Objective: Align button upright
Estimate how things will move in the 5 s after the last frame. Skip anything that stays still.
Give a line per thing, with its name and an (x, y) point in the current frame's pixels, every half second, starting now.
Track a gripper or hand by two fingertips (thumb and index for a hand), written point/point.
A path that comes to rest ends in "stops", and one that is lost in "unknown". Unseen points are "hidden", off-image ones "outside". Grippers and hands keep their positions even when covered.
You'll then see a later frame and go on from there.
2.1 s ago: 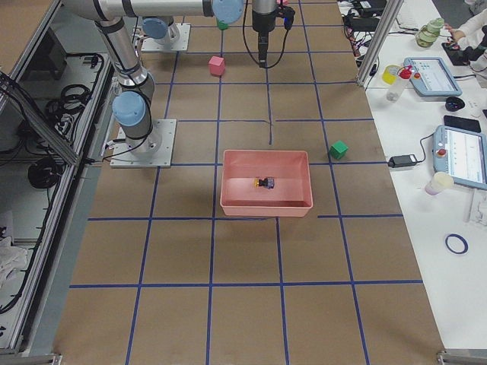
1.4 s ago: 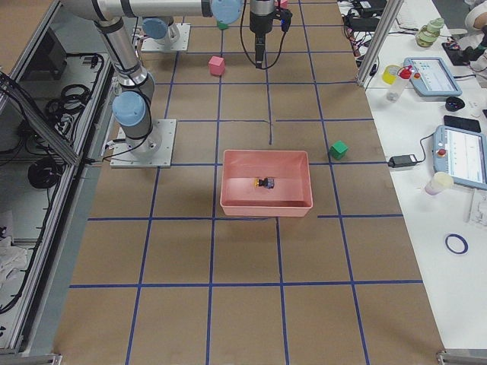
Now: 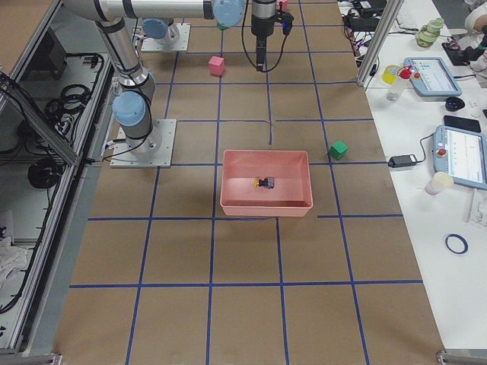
yellow-capped push button: (265, 182) (265, 182) (265, 182) (265, 182) (265, 182) (265, 182) (265, 182) (266, 187) (268, 187) (274, 171) (285, 133)
robot's right gripper: (260, 57)/(259, 71) (265, 73)/(264, 87) (267, 116)/(264, 134) (266, 151)/(264, 170) (265, 162)/(264, 180) (265, 170)/(264, 188) (264, 176)/(263, 194) (262, 180)/(260, 196) (261, 188)/(260, 194) (268, 172)/(267, 179) (278, 139)/(277, 145)

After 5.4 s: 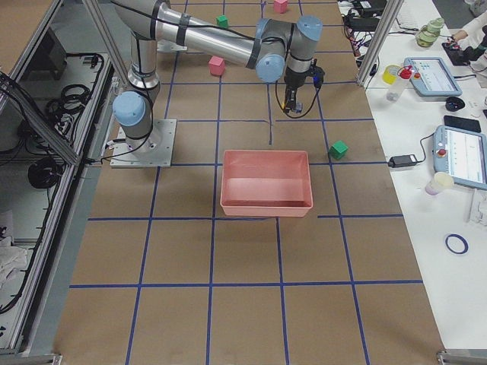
yellow-capped push button: (293, 107) (294, 89) (295, 73) (292, 74) (289, 75) stops
hand on the right: outside outside outside outside outside (470, 130)/(454, 116) (469, 130)/(454, 115) (467, 129)/(455, 114) (464, 128)/(459, 116) (462, 127)/(462, 118) (469, 125)/(467, 120)
robot's left gripper: outside outside outside outside outside outside/(264, 2) (269, 15)/(269, 24) (269, 39)/(268, 50) (272, 53)/(271, 64) (281, 63)/(280, 74) (285, 67)/(285, 78)
robot's right gripper: (285, 109)/(285, 114) (292, 88)/(292, 92) (290, 74)/(290, 78) (285, 73)/(286, 78) (283, 64)/(284, 75) (287, 59)/(286, 71) (282, 57)/(280, 69) (278, 59)/(276, 71) (281, 61)/(281, 73) (284, 64)/(284, 77) (284, 65)/(284, 78)

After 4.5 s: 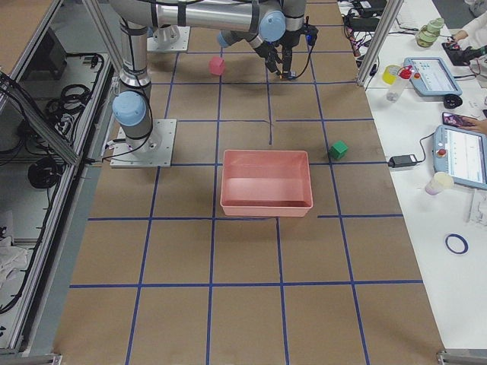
yellow-capped push button: (288, 75) (288, 75) (288, 75) (288, 75) (286, 72) (281, 67) (277, 61) (272, 61) (269, 67) (269, 72) (270, 75)
hand on the right: (462, 127)/(463, 118) (470, 125)/(467, 120) (477, 122)/(471, 122) (479, 120)/(472, 123) stops
robot's left gripper: (281, 63)/(281, 74) (285, 67)/(285, 78) (285, 70)/(285, 80) (286, 71)/(286, 79) (287, 72)/(287, 77) (293, 62)/(293, 67) (284, 50)/(286, 55) (268, 61)/(273, 63) (266, 67)/(272, 69) (265, 73)/(272, 75) (267, 73)/(274, 74)
robot's right gripper: (284, 64)/(284, 77) (284, 65)/(284, 78) (284, 65)/(284, 78) (282, 58)/(282, 71) (275, 52)/(279, 66) (271, 50)/(275, 64) stops

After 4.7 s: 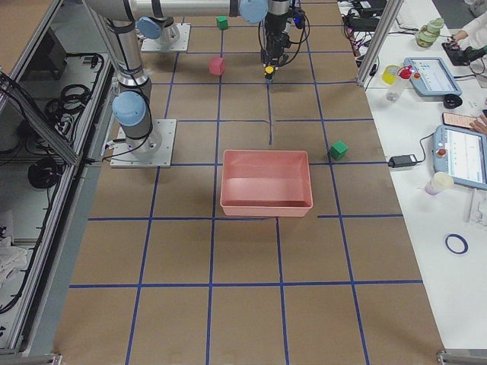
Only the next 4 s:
robot's left gripper: (266, 73)/(273, 75) (267, 73)/(273, 75) (266, 73)/(275, 75) (272, 57)/(288, 59) (265, 23)/(282, 24) (259, 3)/(267, 7) outside outside outside
robot's right gripper: (269, 51)/(273, 65) (269, 51)/(273, 65) (269, 51)/(273, 65) (269, 51)/(272, 65) (266, 50)/(267, 63) (261, 42)/(261, 56) stops

